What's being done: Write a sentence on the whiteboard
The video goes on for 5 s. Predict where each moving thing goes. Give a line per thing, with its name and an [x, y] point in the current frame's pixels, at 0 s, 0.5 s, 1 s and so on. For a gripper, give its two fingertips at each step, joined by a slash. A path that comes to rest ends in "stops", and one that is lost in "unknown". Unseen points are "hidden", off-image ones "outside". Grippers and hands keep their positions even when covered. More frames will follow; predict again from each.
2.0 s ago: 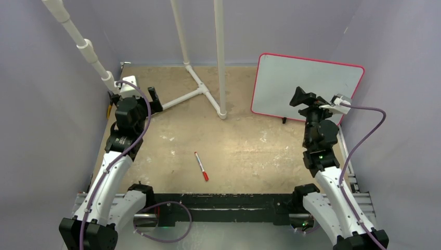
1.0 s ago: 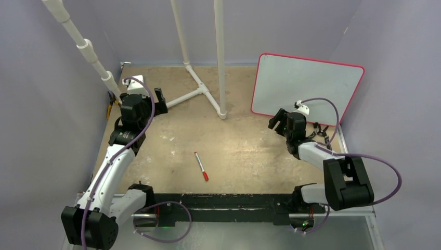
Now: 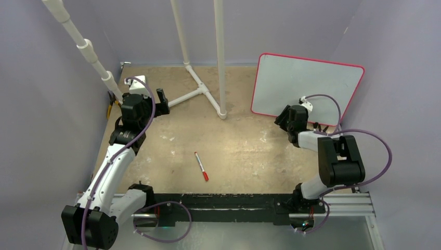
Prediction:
red-framed whiteboard: [305, 88] [305, 88] [306, 88] [306, 88] [294, 93] [284, 98] [279, 103] stops
robot's left gripper: [145, 102]/[167, 100] [146, 103]/[168, 101] [146, 103]/[168, 101] [147, 103]/[168, 101] [147, 103]/[168, 101] [147, 103]/[169, 101] [150, 103]/[171, 101] [151, 107]/[173, 106] [152, 115]/[173, 113] stops
robot's right gripper: [277, 117]/[285, 122] [275, 117]/[281, 120] [275, 115]/[280, 117] [277, 116]/[279, 117] [269, 121]/[271, 122] [261, 129]/[263, 130] [258, 136]/[260, 137] [251, 137]/[260, 139] [219, 154]/[228, 153] [190, 168]/[198, 164] [193, 164]/[200, 161]

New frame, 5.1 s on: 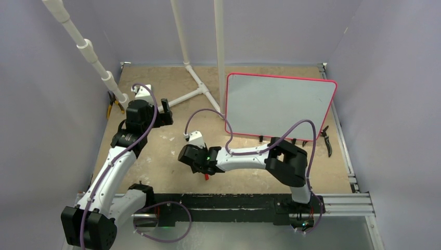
white marker pen: [201, 164] [202, 164] [207, 159] [209, 141] [208, 121] [208, 119] [208, 118] [217, 135] [226, 148] [228, 148] [230, 142]
red marker cap: [206, 175] [206, 175] [210, 171] [211, 154] [209, 134] [207, 132] [204, 131] [209, 145] [215, 157] [216, 157] [218, 150]
robot's left gripper: [150, 115]/[171, 113] [150, 115]/[171, 113] [153, 115]/[174, 113] [190, 129]/[202, 134] [204, 135]/[213, 140] [213, 139]/[214, 139] [204, 132]/[205, 133] [211, 151]/[212, 153] [217, 162]/[218, 164] [218, 163]/[219, 165] [219, 154]/[220, 156]
robot's right gripper: [195, 164]/[202, 161] [198, 163]/[204, 161] [204, 159]/[204, 159] [207, 127]/[207, 127] [208, 121]/[208, 121] [208, 120]/[208, 120] [210, 120]/[227, 117] [217, 129]/[230, 119] [220, 149]/[225, 142] [222, 152]/[222, 152] [224, 144]/[225, 144]

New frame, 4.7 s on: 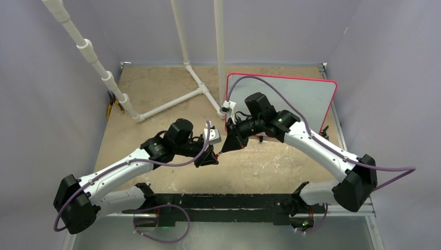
white marker pen: [228, 147] [231, 141] [235, 140] [243, 137] [246, 133] [252, 122] [253, 115] [250, 110] [247, 105] [243, 99] [242, 95]
red marker cap: [216, 155] [218, 149] [221, 146] [214, 151] [210, 145] hidden hidden hidden [207, 160] stops
robot's left gripper: [218, 160]/[218, 162] [221, 151]/[221, 153] [223, 148]/[224, 150] [217, 151]/[217, 153] [210, 148]/[211, 150] [211, 150]/[213, 151] [206, 149]/[216, 154] [212, 115]/[222, 120] [220, 119]/[226, 122] [223, 119]/[227, 121] [224, 121]/[226, 122]
robot's right gripper: [222, 149]/[222, 149] [226, 142]/[227, 141] [230, 139]/[230, 138] [240, 135]/[240, 135] [242, 130]/[243, 129] [251, 120]/[251, 119] [251, 114]/[252, 114] [249, 104]/[250, 104] [246, 101]/[246, 101] [242, 95]/[243, 94] [240, 90]/[240, 90]

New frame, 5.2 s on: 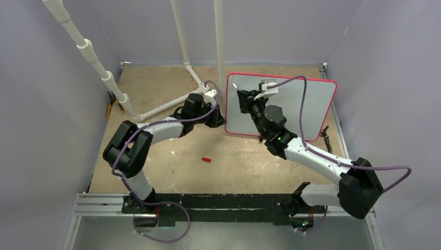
white marker pen: [241, 93] [242, 94] [244, 97] [247, 95] [247, 95] [247, 94] [246, 96] [246, 98] [246, 100] stops
robot's right gripper: [239, 90]/[240, 90] [241, 90]/[242, 90] [243, 94]/[244, 94] [246, 92]/[247, 92] [246, 92]/[247, 92] [246, 91]/[247, 91] [245, 92]/[246, 92] [243, 95]/[244, 95] [243, 101]/[244, 101] [246, 99]/[247, 99] [249, 98]/[249, 98]

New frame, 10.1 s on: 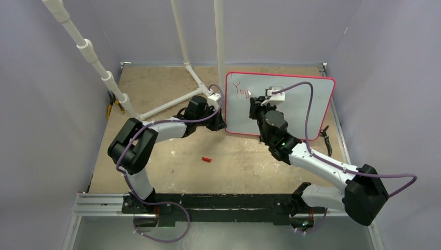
white marker pen: [253, 100] [255, 106] [259, 105] [262, 103] [262, 103] [261, 105] [264, 108] [268, 106] [268, 105] [265, 106] [265, 108]
robot's right gripper: [253, 97]/[254, 97] [253, 103]/[254, 103] [260, 101]/[261, 101] [264, 100]/[265, 100] [263, 99]/[264, 100] [261, 102]/[262, 102] [264, 104]/[265, 104] [269, 103]/[270, 103] [269, 101]/[270, 101] [265, 103]/[266, 103] [266, 104]/[267, 104]

